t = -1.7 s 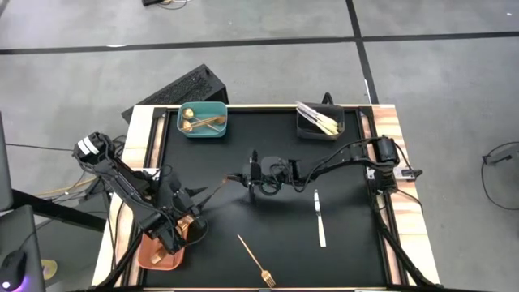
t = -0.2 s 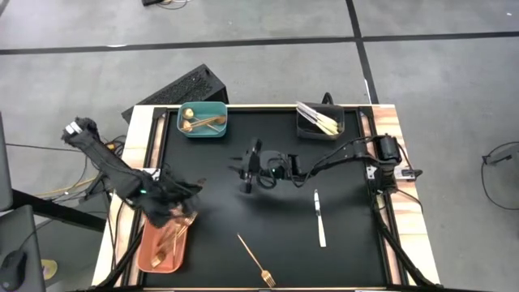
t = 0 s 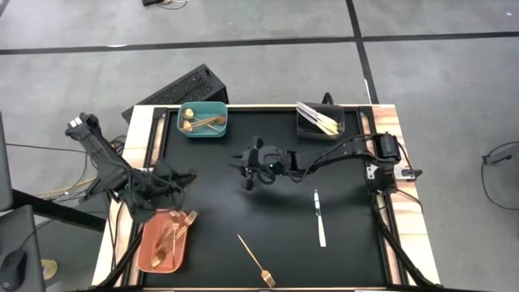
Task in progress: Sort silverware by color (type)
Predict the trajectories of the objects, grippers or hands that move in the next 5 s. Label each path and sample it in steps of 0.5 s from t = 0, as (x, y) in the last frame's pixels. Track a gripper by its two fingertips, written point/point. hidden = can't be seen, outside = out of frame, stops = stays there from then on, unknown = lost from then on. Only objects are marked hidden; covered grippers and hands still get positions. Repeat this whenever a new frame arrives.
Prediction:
gold fork: (178, 191) (175, 209) (171, 223) (169, 226) stops
gold fork: (258, 263) (258, 263) (258, 263) (258, 263) (258, 263) (258, 263) (258, 263) (258, 263) (258, 263) (268, 217) (263, 210)
left gripper: (195, 175)/(195, 178) (189, 198)/(189, 199) (185, 211)/(185, 213) (191, 202)/(193, 207) (214, 196)/(215, 204) (236, 220)/(233, 226) (242, 241)/(235, 246) (245, 243)/(238, 247) (245, 242)/(242, 244) (252, 215)/(251, 217) (249, 208)/(248, 212)
right gripper: (232, 157)/(229, 165) (234, 159)/(232, 168) (237, 162)/(235, 171) (249, 164)/(247, 173) (278, 167)/(277, 175) (299, 175)/(297, 183) (300, 182)/(298, 191) (300, 187)/(298, 197) (302, 195)/(300, 204) (294, 186)/(295, 198) (287, 187)/(287, 196)

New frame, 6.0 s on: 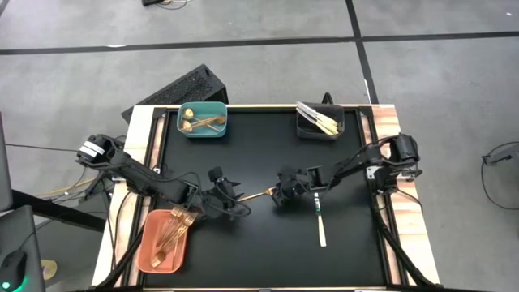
gold fork: (255, 195) (249, 192) (245, 190) (230, 190) (200, 187) (183, 200) (176, 219) (174, 224) stops
left gripper: (244, 194)/(242, 202) (246, 187)/(247, 196) (255, 185)/(256, 189) (245, 179)/(245, 182) (207, 184)/(207, 186) (190, 198)/(190, 200) (182, 213)/(182, 216) (193, 206)/(195, 211) (209, 193)/(212, 201) (225, 178)/(229, 189) (235, 161)/(238, 172)
right gripper: (272, 189)/(272, 192) (267, 183)/(267, 186) (263, 180)/(263, 182) (258, 170)/(258, 175) (260, 156)/(257, 163) (261, 155)/(258, 163) (261, 156)/(259, 164) (278, 173)/(278, 182) (298, 194)/(302, 204) (311, 212)/(318, 221) (310, 223)/(318, 229)

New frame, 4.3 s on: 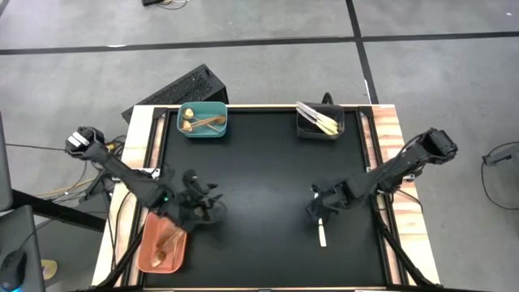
cream-handled knife: (319, 219) (318, 221) (315, 225) (314, 226) (313, 227) (314, 226) (315, 225) (314, 163) (314, 115) stops
left gripper: (218, 185)/(223, 195) (235, 168)/(238, 179) (235, 161)/(238, 171) (235, 165)/(238, 174) (236, 165)/(238, 175) (236, 166)/(238, 176) (235, 166)/(238, 177) (234, 161)/(238, 171) (232, 157)/(236, 166) (226, 153)/(231, 162) (222, 153)/(226, 162)
right gripper: (311, 206)/(316, 217) (311, 220)/(319, 227) (311, 225)/(318, 229) (311, 227)/(316, 229) (310, 227)/(314, 229) (312, 227)/(315, 229) (313, 226)/(316, 228) (313, 164)/(315, 166) (313, 115)/(314, 118) (314, 116)/(312, 122) (304, 125)/(303, 134)

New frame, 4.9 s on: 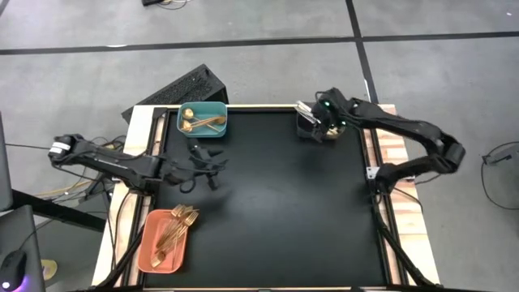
left gripper: (224, 151)/(228, 160) (213, 155)/(215, 164) (202, 151)/(204, 160) (198, 152)/(200, 161) (196, 153)/(198, 160) (200, 158)/(201, 161) (201, 163)/(201, 164) stops
right gripper: (308, 118)/(307, 127) (301, 143)/(300, 152) (314, 151)/(313, 158) (326, 152)/(326, 159) (330, 156)/(329, 163) (326, 163)/(326, 168) (325, 169)/(325, 171) (324, 173)/(324, 174) stops

